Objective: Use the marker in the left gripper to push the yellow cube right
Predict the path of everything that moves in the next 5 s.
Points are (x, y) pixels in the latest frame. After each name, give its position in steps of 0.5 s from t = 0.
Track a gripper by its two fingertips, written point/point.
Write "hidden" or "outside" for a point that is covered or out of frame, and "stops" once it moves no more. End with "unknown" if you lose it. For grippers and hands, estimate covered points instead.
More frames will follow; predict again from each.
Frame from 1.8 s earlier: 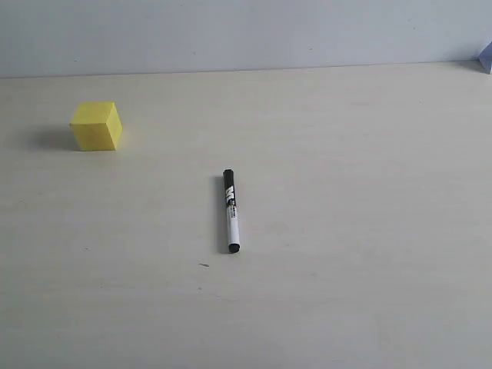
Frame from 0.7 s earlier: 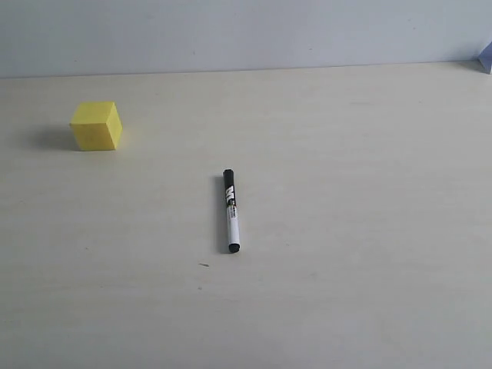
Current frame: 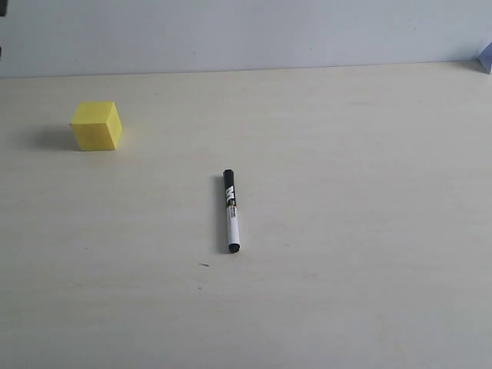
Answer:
robot's left gripper: outside (102, 158)/(141, 154) (196, 180)/(229, 181) (218, 203)/(250, 205) (217, 215)/(249, 218) (219, 216)/(251, 218) (223, 213)/(254, 216) stops

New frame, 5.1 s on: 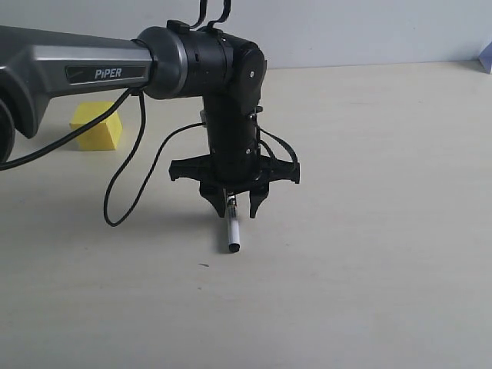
black and white marker: (231, 211) (231, 211) (238, 210) (229, 180) (159, 93) (26, 85) (24, 124) (36, 124) (48, 124) (70, 122) (70, 122)
yellow cube: (96, 126) (96, 126) (96, 126) (96, 126) (96, 126) (96, 126) (99, 126) (112, 125) (126, 125) (134, 125) (168, 124)
robot's left gripper: (223, 213)/(255, 215) (223, 218)/(254, 219) (229, 218)/(248, 219) (228, 195)/(241, 199) (150, 83)/(155, 93) outside (15, 124)/(11, 133) (14, 129)/(10, 138) (58, 125)/(54, 133) (70, 120)/(66, 129) (68, 120)/(65, 128)

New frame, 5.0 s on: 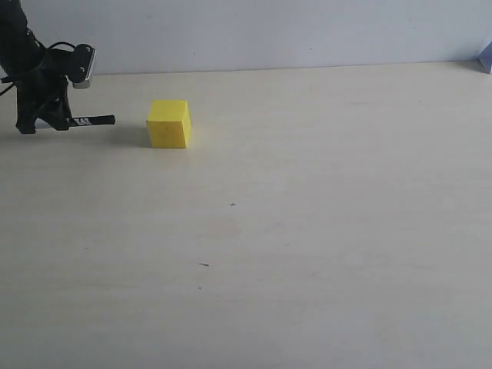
black and white marker: (70, 122) (109, 119) (107, 125) (106, 132) (122, 121) (150, 120) (153, 125) (163, 126) (152, 124) (151, 125) (164, 128)
yellow cube: (168, 124) (172, 124) (183, 124) (194, 124) (201, 125) (223, 125) (226, 125) (234, 125) stops
robot's left gripper: (68, 120)/(65, 128) (110, 117)/(106, 126) (102, 116)/(99, 125) (103, 131)/(100, 140) (130, 117)/(126, 126) (137, 117)/(134, 126) (157, 123)/(153, 132) (156, 125)/(152, 133) (150, 124)/(147, 132) (146, 123)/(144, 132) (158, 126)/(156, 134)

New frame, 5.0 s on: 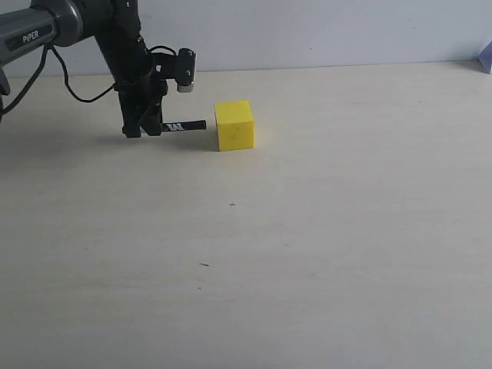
black and white marker: (164, 128) (179, 127) (177, 126) (185, 116) (192, 112) (198, 116) (202, 118) (209, 119) (218, 120) (227, 120) (226, 119)
yellow cube: (234, 125) (252, 125) (256, 124) (270, 124) (278, 123) (278, 123) (278, 123) (278, 123) (286, 123) (305, 123) (317, 123)
robot's left gripper: (158, 126)/(156, 134) (183, 126)/(181, 135) (176, 125)/(175, 134) (204, 116)/(205, 125) (176, 110)/(177, 120) (193, 108)/(194, 118) (194, 115)/(194, 125) (204, 120)/(205, 130) (231, 119)/(231, 129) (237, 119)/(237, 129) (219, 115)/(219, 125)

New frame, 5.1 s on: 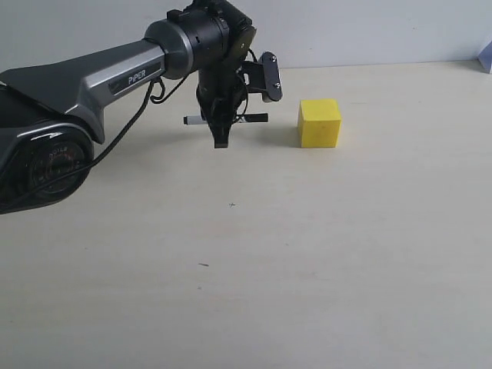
black and white marker: (226, 119) (231, 113) (251, 118) (255, 116) (258, 121) (231, 112) (233, 90) hidden hidden hidden hidden
robot's left gripper: (218, 115)/(219, 125) (223, 109)/(224, 119) (244, 113)/(243, 124) (246, 111)/(246, 122) (248, 117)/(248, 128) (224, 107)/(225, 118) (224, 84)/(226, 97) (246, 98)/(245, 111) (255, 112)/(254, 124) (262, 101)/(262, 114) (247, 107)/(247, 119)

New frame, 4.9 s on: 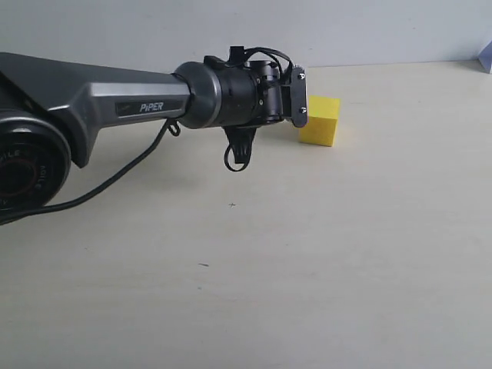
yellow cube: (319, 121) (322, 121) (322, 121) (322, 121) (343, 122) (349, 123) (348, 124) (348, 124) (351, 121) (354, 120) (356, 119)
robot's left gripper: (238, 103)/(238, 115) (250, 107)/(250, 119) (246, 111)/(246, 123) (252, 112)/(252, 124) (291, 117)/(290, 129) (281, 117)/(285, 130) (272, 133)/(276, 145) (267, 135)/(272, 146) (280, 124)/(285, 135) stops

